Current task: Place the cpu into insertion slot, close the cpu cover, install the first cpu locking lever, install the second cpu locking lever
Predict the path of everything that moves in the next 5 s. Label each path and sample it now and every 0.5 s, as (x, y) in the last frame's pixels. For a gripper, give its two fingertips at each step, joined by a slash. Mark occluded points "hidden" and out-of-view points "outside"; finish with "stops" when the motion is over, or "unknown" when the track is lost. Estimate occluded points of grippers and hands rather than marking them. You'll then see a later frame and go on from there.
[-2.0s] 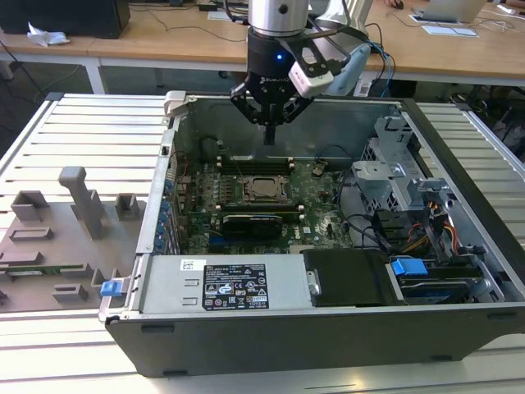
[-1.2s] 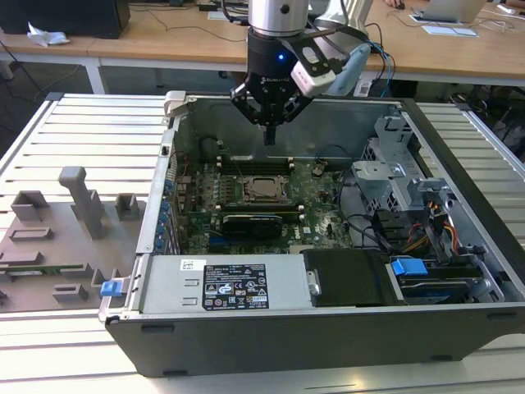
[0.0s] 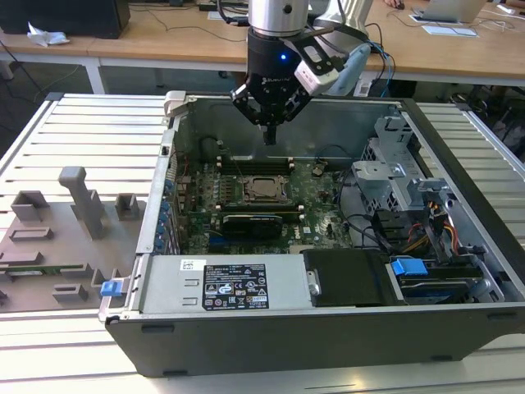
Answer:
gripper: (269, 143)/(269, 143) (267, 143)/(267, 143) (258, 143)/(258, 143) (251, 144)/(251, 144) (247, 149)/(247, 149) (245, 151)/(245, 151) (238, 152)/(237, 152) (232, 154)/(232, 154) (225, 153)/(225, 154) (224, 150)/(224, 150) (224, 148)/(224, 148)

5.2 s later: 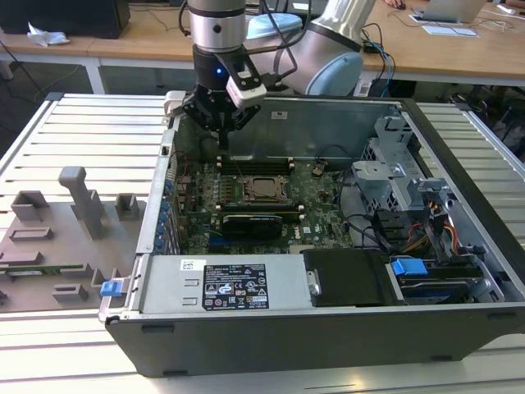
first metal CPU locking lever: (236, 163) (236, 163) (237, 163) (241, 163) (251, 164) (256, 167) (260, 169) stops
gripper: (224, 149)/(224, 149) (222, 150)/(222, 150) (224, 152)/(223, 152) (233, 152)/(232, 152) (244, 152)/(244, 152) (248, 152)/(247, 152) (248, 152)/(247, 152) (248, 153)/(247, 153) (248, 154)/(247, 154) stops

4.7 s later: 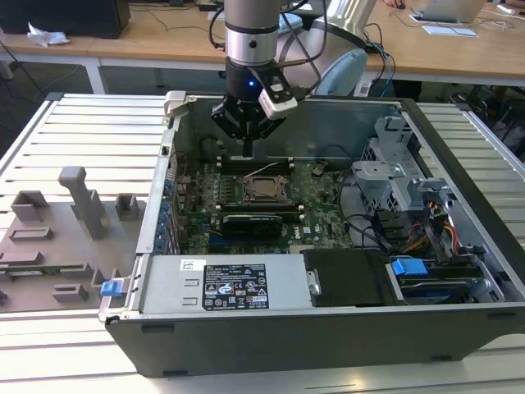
gripper: (248, 156)/(247, 156) (247, 159)/(247, 159) (247, 161)/(247, 161) (248, 161)/(248, 161) (254, 165)/(254, 165) (259, 168)/(259, 168) (264, 169)/(264, 169) (268, 171)/(267, 171) (269, 174)/(269, 174) stops

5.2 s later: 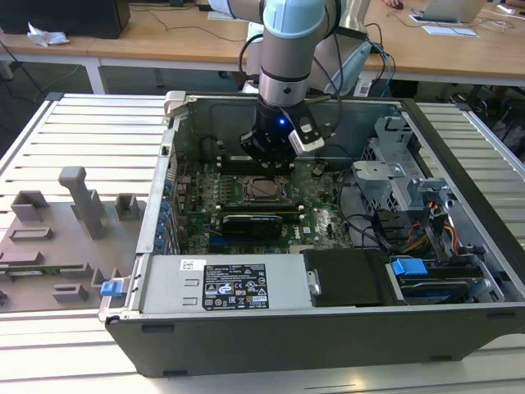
gripper: (270, 176)/(270, 176) (271, 172)/(270, 172) (270, 180)/(270, 180) (270, 185)/(270, 185) (270, 182)/(270, 182) (271, 177)/(270, 178) (272, 167)/(272, 167) (272, 164)/(272, 164) (272, 163)/(272, 163) (273, 165)/(272, 165) (273, 168)/(273, 168)

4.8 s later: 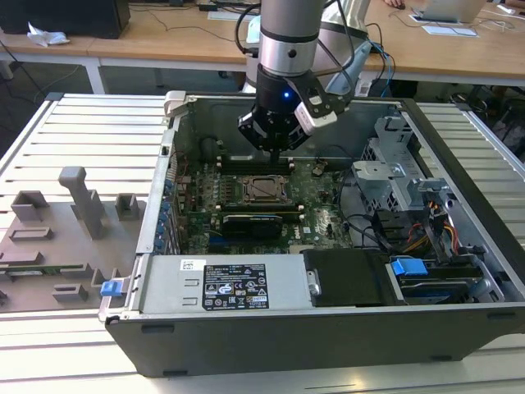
gripper: (273, 167)/(273, 167) (274, 172)/(273, 172) (274, 177)/(274, 177) (275, 181)/(275, 181) (275, 184)/(275, 184) (276, 186)/(275, 186) (275, 190)/(275, 190) (275, 192)/(275, 192) (274, 191)/(274, 191) (273, 186)/(272, 186) (272, 187)/(272, 187)

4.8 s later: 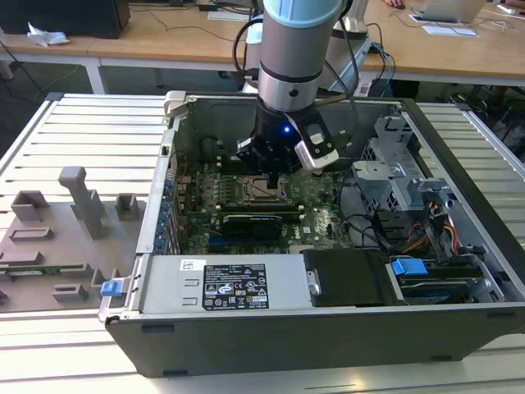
gripper: (272, 186)/(272, 186) (272, 188)/(272, 188) (272, 191)/(272, 191) (271, 195)/(271, 195) (262, 197)/(262, 197) (254, 201)/(253, 201) (245, 203)/(245, 203) (241, 202)/(241, 202) stops

